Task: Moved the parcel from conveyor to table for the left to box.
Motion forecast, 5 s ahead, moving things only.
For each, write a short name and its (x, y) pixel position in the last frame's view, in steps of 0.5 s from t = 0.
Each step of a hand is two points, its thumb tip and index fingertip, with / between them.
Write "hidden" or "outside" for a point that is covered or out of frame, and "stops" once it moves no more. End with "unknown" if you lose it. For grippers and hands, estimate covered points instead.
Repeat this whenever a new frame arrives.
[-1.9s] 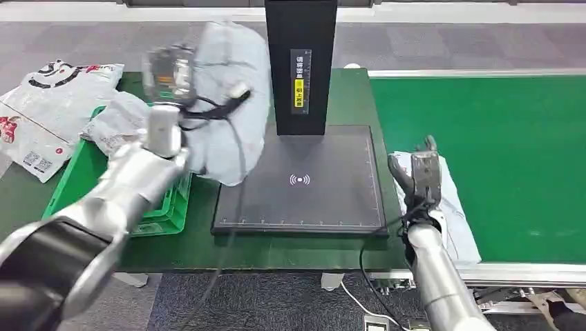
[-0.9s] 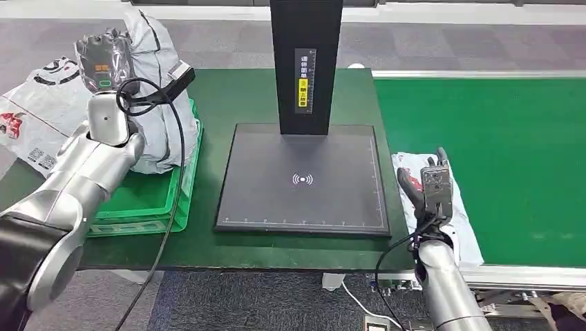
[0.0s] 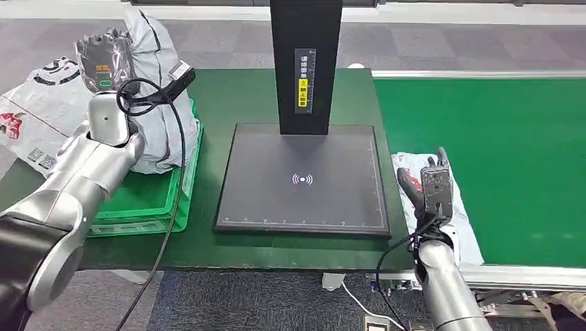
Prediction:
plain light grey parcel: (159, 96) (159, 96) (170, 126) (169, 124) (183, 124) (197, 124) (205, 124) stops
left robot hand: (143, 60)/(126, 36) (143, 60)/(125, 35) (81, 108)/(53, 77) (75, 108)/(44, 78) (148, 104)/(127, 66) (222, 101)/(211, 55) (269, 103)/(262, 55) (280, 121)/(269, 76) (303, 162)/(289, 114) (307, 169)/(293, 122) (311, 177)/(296, 130)
right robot hand: (400, 168)/(440, 148) (400, 168)/(440, 148) (396, 156)/(432, 133) (397, 160)/(435, 138) (398, 162)/(437, 139) (398, 164)/(440, 141) (397, 166)/(440, 142) (395, 167)/(437, 144) (396, 175)/(438, 153) (410, 198)/(445, 179) (425, 221)/(451, 206)

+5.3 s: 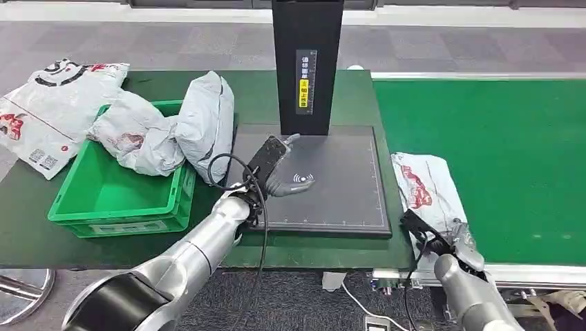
white parcel with red print: (432, 205) (434, 192) (437, 180) (437, 148) (448, 110) (409, 124) (331, 170) (299, 190) stops
left robot hand: (314, 181)/(299, 135) (304, 178)/(286, 134) (293, 176)/(273, 133) (283, 174)/(261, 131) (278, 171)/(255, 129) (278, 166)/(254, 123) (282, 161)/(257, 117) (281, 155)/(253, 110) (283, 155)/(256, 108) (296, 175)/(285, 128) (293, 202)/(299, 172)
right robot hand: (434, 234)/(455, 222) (438, 215)/(457, 204) (442, 195)/(458, 185) (447, 168)/(465, 158) (462, 145)/(485, 136) (430, 157)/(445, 146) (362, 189)/(363, 174) (329, 195)/(323, 177) (326, 183)/(336, 163) (356, 156)/(385, 122) (399, 153)/(419, 125)

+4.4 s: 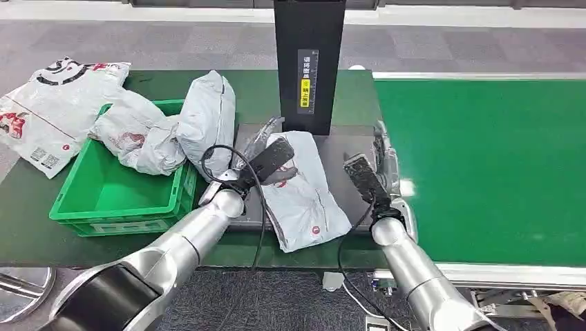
white parcel with red print: (300, 190) (300, 190) (297, 189) (283, 181) (272, 125) (229, 59) (201, 50) (121, 75) (95, 95) (83, 113) (83, 121)
left robot hand: (297, 170)/(282, 119) (294, 196)/(296, 163) (291, 215)/(306, 196) (289, 202)/(300, 183) (288, 142)/(286, 119) (254, 87)/(255, 57) (233, 78)/(231, 44) (165, 91)/(161, 66) (145, 101)/(137, 80) (137, 111)/(126, 92) (135, 114)/(122, 93)
right robot hand: (348, 156)/(378, 122) (390, 153)/(412, 124) (429, 153)/(441, 127) (453, 161)/(446, 132) (462, 163)/(447, 133) (451, 151)/(437, 124) (449, 150)/(434, 124) (446, 152)/(431, 129) (447, 155)/(431, 132) stops

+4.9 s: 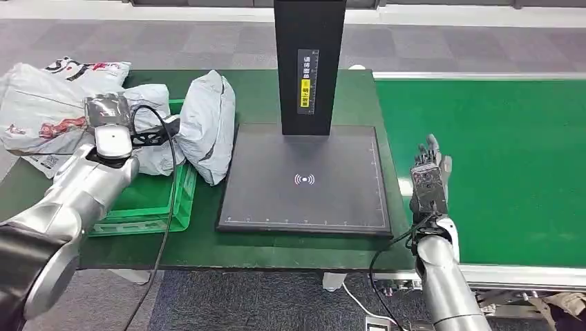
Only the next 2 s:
white parcel with red print: (81, 116) (92, 140) stops
left robot hand: (136, 113)/(124, 94) (134, 117)/(114, 90) (134, 113)/(114, 88) (134, 111)/(115, 85) (134, 108)/(115, 82)
right robot hand: (449, 157)/(431, 135) (451, 147)/(432, 127) (451, 142)/(433, 123) (453, 139)/(435, 122) (455, 136)/(437, 120)

